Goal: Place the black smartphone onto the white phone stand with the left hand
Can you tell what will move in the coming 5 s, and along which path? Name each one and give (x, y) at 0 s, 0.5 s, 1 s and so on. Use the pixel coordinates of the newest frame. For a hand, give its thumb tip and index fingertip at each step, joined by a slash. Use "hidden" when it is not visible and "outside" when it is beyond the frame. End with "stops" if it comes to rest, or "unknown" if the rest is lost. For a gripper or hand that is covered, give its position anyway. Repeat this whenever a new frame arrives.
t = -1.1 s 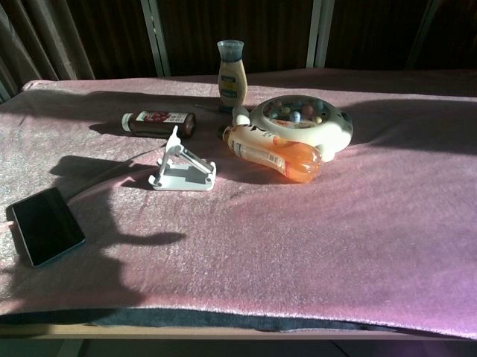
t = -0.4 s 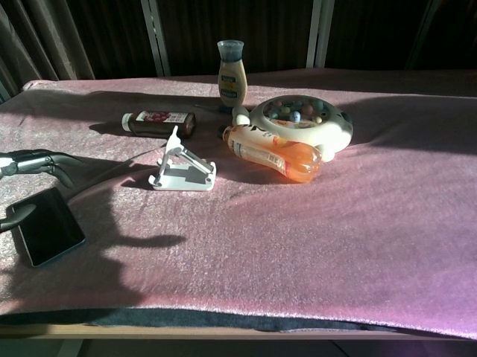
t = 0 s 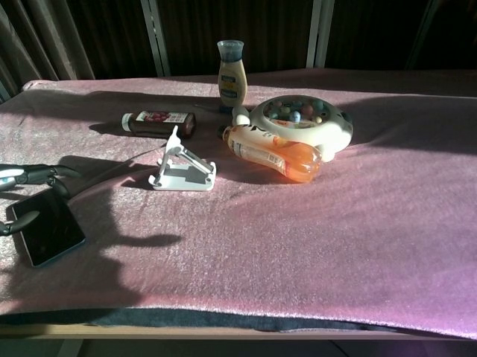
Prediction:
black smartphone: (48, 226) (46, 219) (44, 223) (38, 226) (30, 227) (22, 238) (22, 238) (23, 238) (26, 239) (24, 237) (32, 233)
left robot hand: (39, 213)/(81, 176) (38, 216)/(78, 180) (39, 219)/(78, 183) (30, 219)/(69, 185) (8, 219)/(44, 185) (0, 230)/(27, 190) (0, 247)/(43, 191) (5, 266)/(51, 206) (16, 265)/(55, 212) (15, 263)/(51, 216) (23, 258)/(60, 212)

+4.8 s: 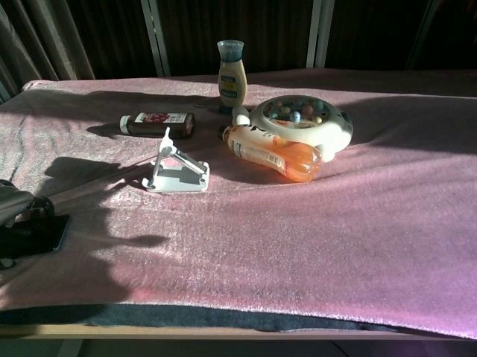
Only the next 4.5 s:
black smartphone: (24, 237) (43, 228) (45, 168) (83, 95) (130, 94) (143, 110) (150, 121) (154, 131) (154, 135) (156, 136)
left robot hand: (15, 263)/(51, 216) (35, 252)/(74, 208) (46, 188)/(70, 136) (79, 115)/(91, 57) (127, 109)/(137, 57) (142, 122)/(149, 77) (149, 132)/(152, 85) (153, 139)/(156, 94) (153, 144)/(158, 99) (154, 147)/(160, 102)

